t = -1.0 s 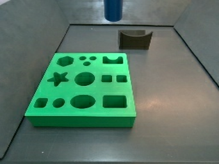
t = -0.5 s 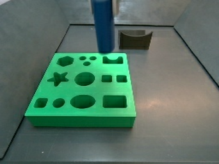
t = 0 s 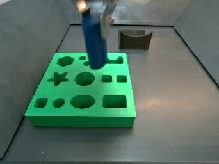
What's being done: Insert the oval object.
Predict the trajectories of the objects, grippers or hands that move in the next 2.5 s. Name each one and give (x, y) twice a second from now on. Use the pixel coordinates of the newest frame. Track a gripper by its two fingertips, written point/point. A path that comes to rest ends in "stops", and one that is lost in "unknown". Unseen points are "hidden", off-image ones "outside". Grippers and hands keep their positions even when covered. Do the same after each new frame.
blue oval peg: (94, 41) (93, 65) (92, 73) (83, 80) (72, 89) (79, 94)
green shape-hole board: (84, 88) (84, 88) (84, 88) (83, 89) (80, 91) (83, 91)
robot gripper: (86, 27)/(105, 38) (88, 54)/(101, 67) (86, 67)/(93, 81) (80, 71)/(78, 89) (73, 78)/(68, 95) (80, 86)/(75, 102)

